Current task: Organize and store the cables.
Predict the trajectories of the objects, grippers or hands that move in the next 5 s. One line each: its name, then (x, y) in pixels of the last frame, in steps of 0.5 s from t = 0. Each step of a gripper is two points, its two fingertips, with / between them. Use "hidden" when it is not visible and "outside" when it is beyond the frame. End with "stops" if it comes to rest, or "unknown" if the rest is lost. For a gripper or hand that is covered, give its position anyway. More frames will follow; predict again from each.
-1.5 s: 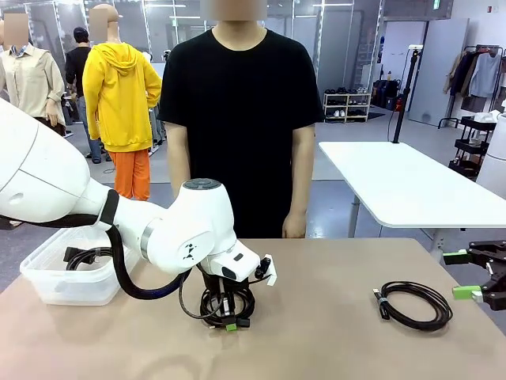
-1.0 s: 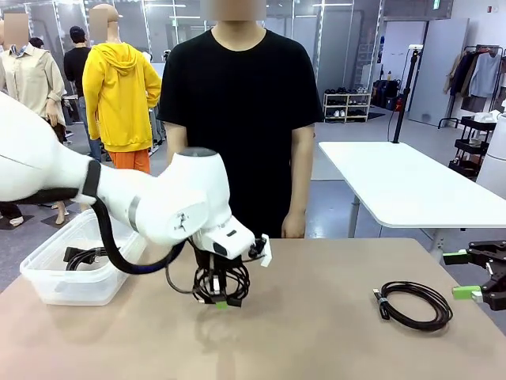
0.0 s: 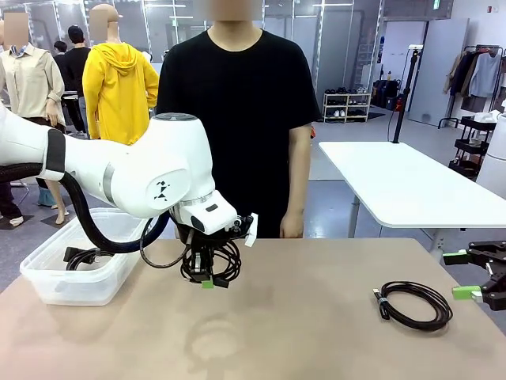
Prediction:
coiled black cable: (211, 262) (161, 242) (112, 222) (89, 222) (96, 234) (97, 244) (96, 249) stops
robot's left gripper: (209, 285)/(210, 280) (178, 259)/(180, 254) (95, 239)/(99, 234) (72, 249)/(76, 244) (83, 258)/(86, 254) (85, 270)/(89, 263) (80, 272)/(92, 252) (77, 267)/(89, 243) stops

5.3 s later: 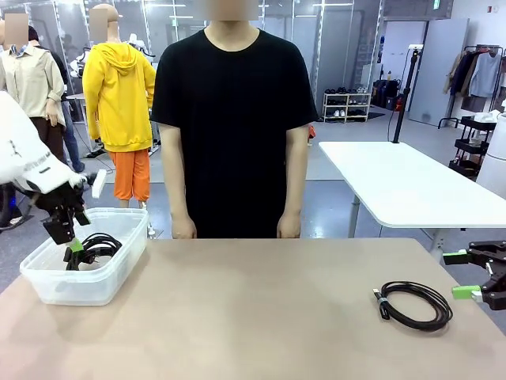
robot's left gripper: (77, 249)/(86, 225) (69, 246)/(73, 223) (61, 270)/(70, 239) stops
robot's right gripper: (444, 261)/(452, 292) (444, 262)/(452, 292) (444, 261)/(452, 292) (444, 261)/(452, 292) (447, 252)/(440, 273) (425, 272)/(410, 287) (428, 274)/(412, 287) (411, 294)/(383, 299) (405, 301)/(373, 303) (393, 309)/(377, 310) (387, 307)/(377, 307)

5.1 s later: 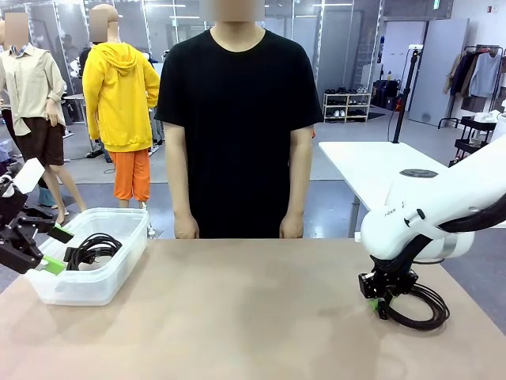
coiled black cable with grey tie: (414, 306) (405, 300) (378, 280) (329, 291) (279, 301) (263, 302) (257, 305) (252, 307) stops
robot's left gripper: (60, 270)/(69, 240) (60, 270)/(69, 240) (60, 270)/(69, 240) (60, 270)/(70, 240) (60, 270)/(70, 240) (60, 270)/(70, 240) (60, 270)/(70, 240) (60, 270)/(69, 240) (60, 270)/(69, 240) (60, 270)/(69, 240) (96, 270)/(98, 246)
robot's right gripper: (386, 306)/(377, 307) (378, 302)/(370, 303) (348, 282)/(341, 283) (284, 290)/(276, 291) (243, 308)/(236, 310) (238, 302)/(218, 304) (243, 294)/(213, 297) (299, 273)/(271, 278) (374, 264)/(359, 275) (446, 257)/(441, 277) (456, 261)/(454, 284)

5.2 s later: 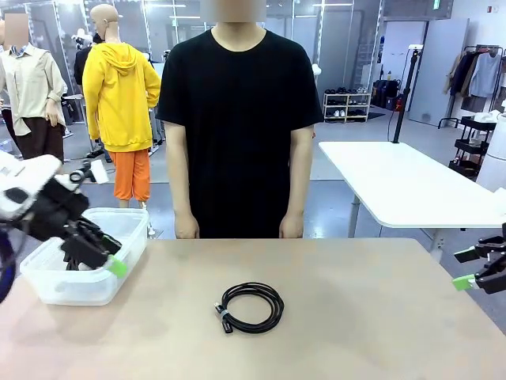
robot's left gripper: (125, 271)/(120, 251) (169, 283)/(155, 264) (161, 274)/(147, 256) (213, 270)/(177, 267) (227, 285)/(187, 286) (232, 297)/(194, 301) (241, 308)/(204, 314) (244, 311)/(207, 318) (223, 318)/(222, 318) (225, 316)/(221, 316) (230, 303)/(222, 304)

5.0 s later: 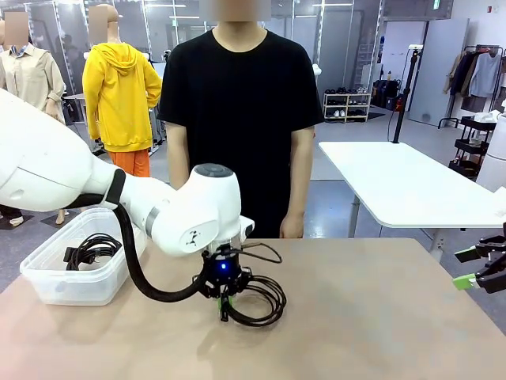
coiled black cable with grey tie: (254, 301) (241, 261) (235, 253) (213, 241) (158, 222) (92, 204) (77, 226) (89, 241) (91, 245) (93, 249) (93, 249)
robot's left gripper: (230, 303)/(222, 304) (219, 256)/(211, 256) (210, 249)/(202, 249) (200, 240)/(192, 239) (133, 206)/(125, 205) (66, 204)/(58, 204) (54, 225)/(46, 226) (68, 242)/(56, 243) (81, 243)/(55, 245) (85, 229)/(48, 231) (84, 230)/(47, 233)

